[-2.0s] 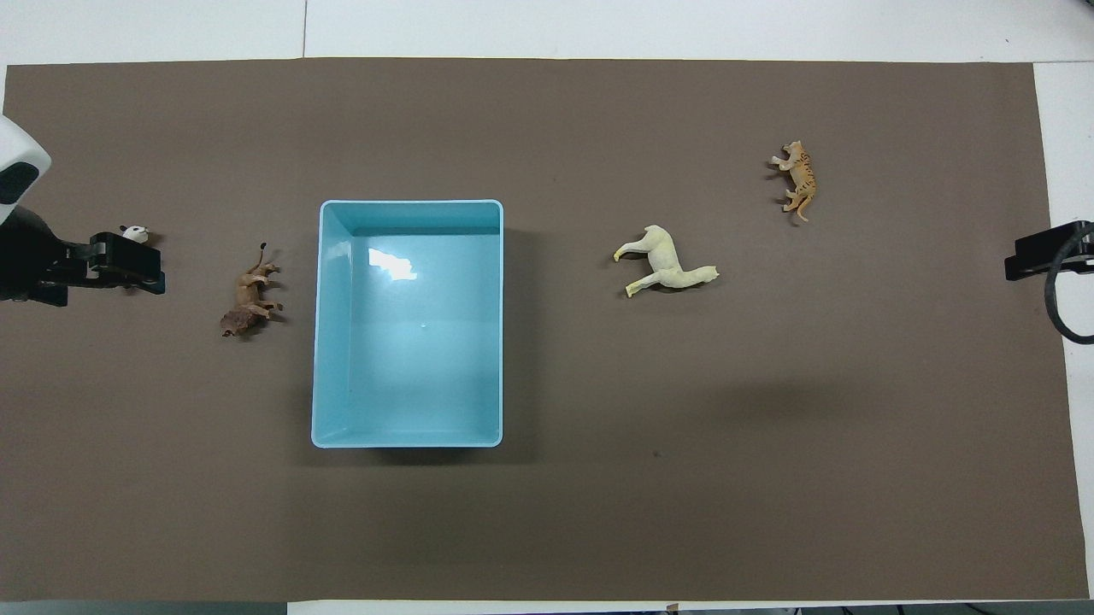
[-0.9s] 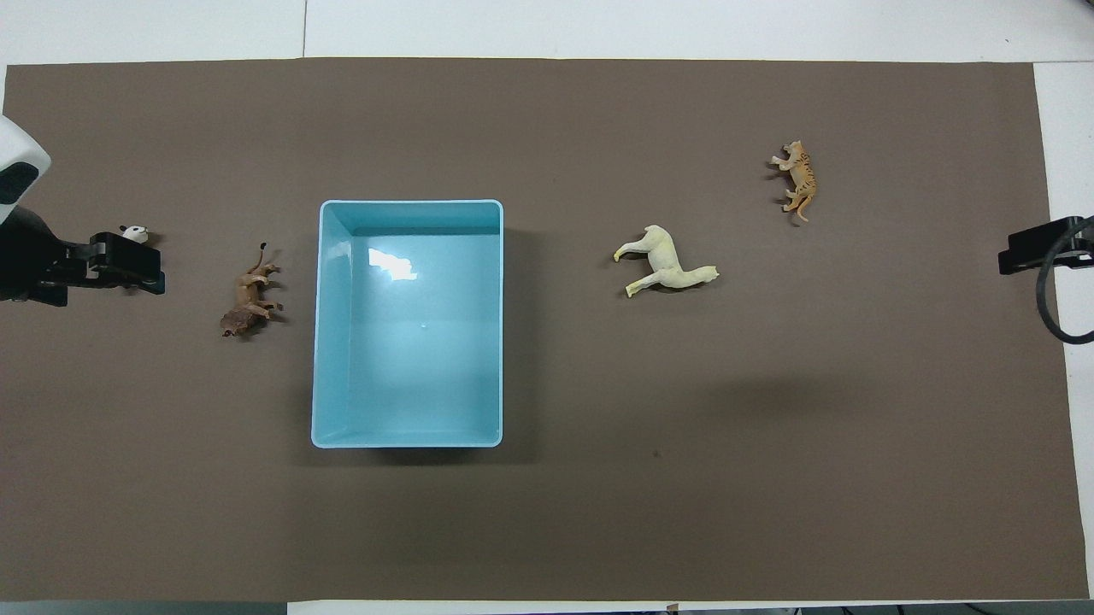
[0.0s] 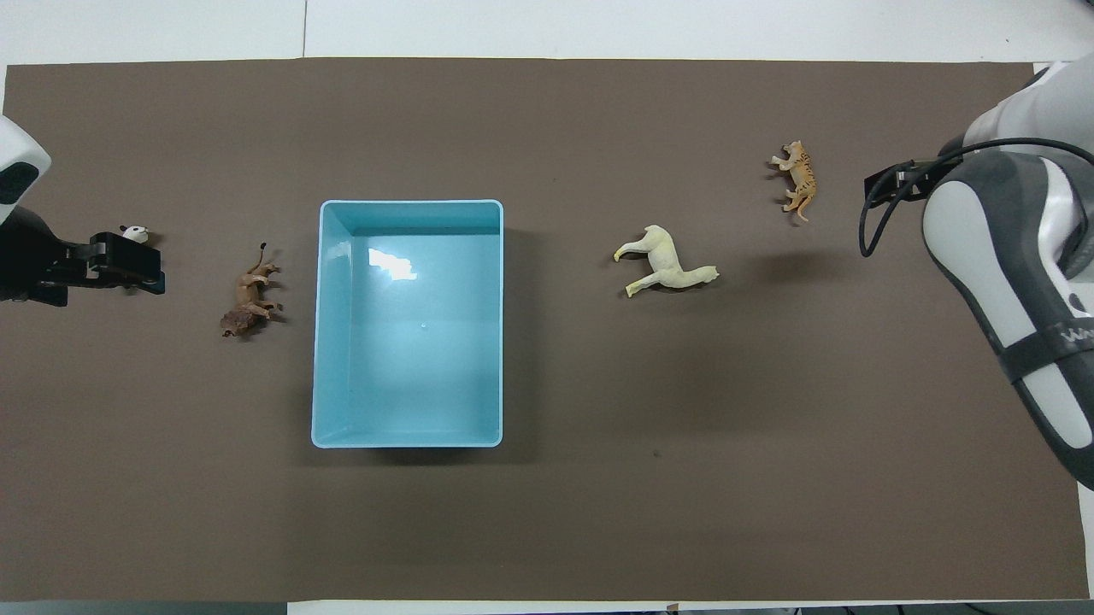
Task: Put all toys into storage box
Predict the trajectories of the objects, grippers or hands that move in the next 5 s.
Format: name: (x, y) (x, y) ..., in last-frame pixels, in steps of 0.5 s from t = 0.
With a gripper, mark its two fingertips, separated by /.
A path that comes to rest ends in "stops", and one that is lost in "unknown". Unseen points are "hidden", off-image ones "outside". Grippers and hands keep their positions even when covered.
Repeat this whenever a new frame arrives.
brown toy lion: (250, 301) (250, 301) (250, 301) (250, 301) (250, 301) (239, 293) (192, 246) (344, 307) (383, 326) stops
orange toy tiger: (798, 179) (798, 179) (798, 179) (798, 179) (798, 179) (798, 179) (797, 176) (798, 165) (779, 166) hidden (367, 278)
robot's left gripper: (155, 281)/(63, 293) (174, 240)/(90, 252) (227, 262)/(159, 274) (266, 290)/(205, 299) (281, 295)/(227, 302) (258, 276)/(217, 281) (295, 238)/(247, 250) (388, 295)/(343, 306) (281, 254)/(208, 265) (114, 226)/(41, 219) (149, 223)/(84, 215)
robot's right gripper: (897, 195)/(832, 200) (857, 191)/(797, 199) (850, 181)/(791, 189) (824, 175)/(767, 183) (819, 174)/(763, 183) (810, 174)/(770, 180) (799, 170)/(779, 173) (804, 162)/(785, 165) (751, 163)/(727, 165) (473, 236)/(445, 233) (403, 286)/(374, 283)

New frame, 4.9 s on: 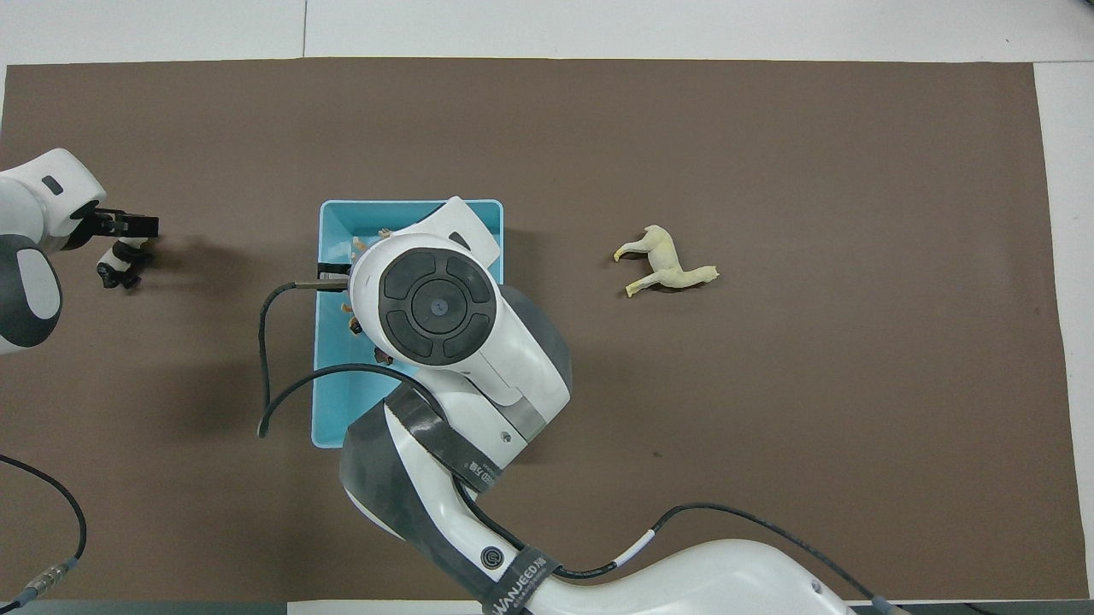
brown toy lion: (383, 326) (383, 331) (383, 331) (383, 331) (381, 335) (376, 342) stops
orange toy tiger: (367, 278) hidden (455, 278) (455, 278) (455, 278) (458, 278) (463, 278) (463, 278) hidden (465, 278) (465, 278)
black and white toy panda: (125, 258) (125, 258) (130, 261) (183, 238) (279, 251) (418, 317) (422, 319) (422, 319) hidden (426, 318) (426, 318)
cream toy horse: (663, 261) (663, 261) hidden hidden (663, 261) (664, 260) (667, 259) (615, 254) (488, 282) (393, 321) (383, 326)
robot's left gripper: (145, 221)/(79, 213) (150, 232)/(91, 226) (145, 236)/(119, 233) (144, 201)/(116, 202) (322, 241)/(294, 249) (372, 262)/(311, 287) (235, 290)/(146, 303) (213, 304)/(121, 313) (192, 291)/(102, 299) (196, 308)/(108, 314) (195, 302)/(106, 307)
robot's right gripper: (396, 276)/(369, 274) (432, 299)/(361, 286) (591, 213)/(516, 213) (713, 191)/(648, 198) (701, 227)/(642, 239) (697, 238)/(641, 254) (680, 244)/(651, 253) (657, 229)/(624, 235) (440, 252)/(403, 251) (445, 294)/(378, 278) (646, 154)/(566, 132)

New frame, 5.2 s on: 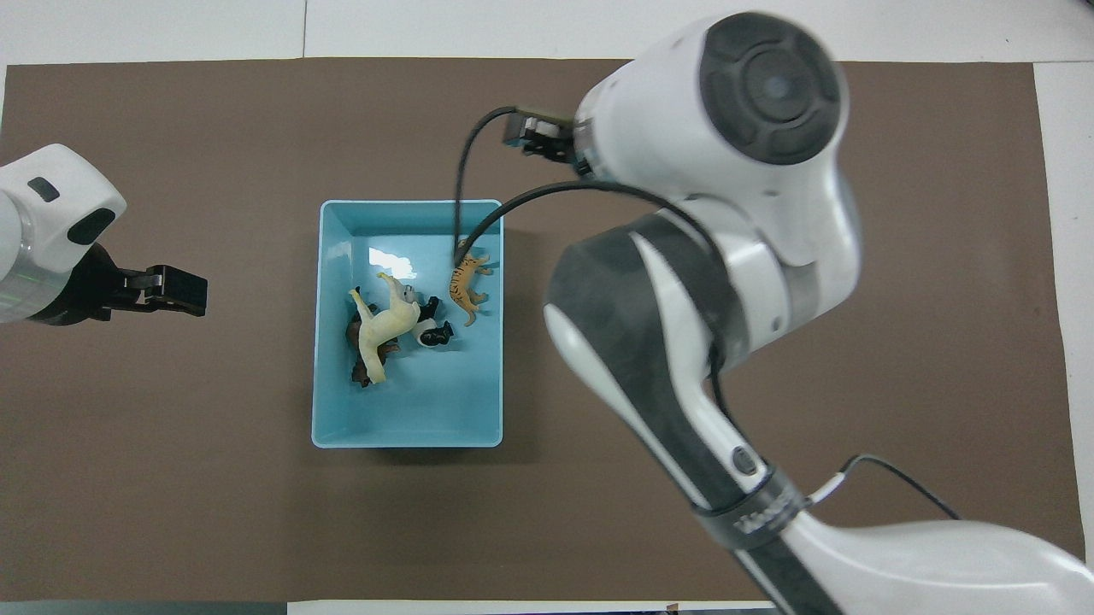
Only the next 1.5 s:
robot's left gripper: (196, 296)/(107, 301) (187, 289)/(98, 295) (200, 274)/(113, 281) (197, 276)/(110, 283)
robot's right gripper: (775, 106)/(697, 98) (920, 134)/(842, 131) (1063, 219)/(978, 213) outside/(1005, 259)

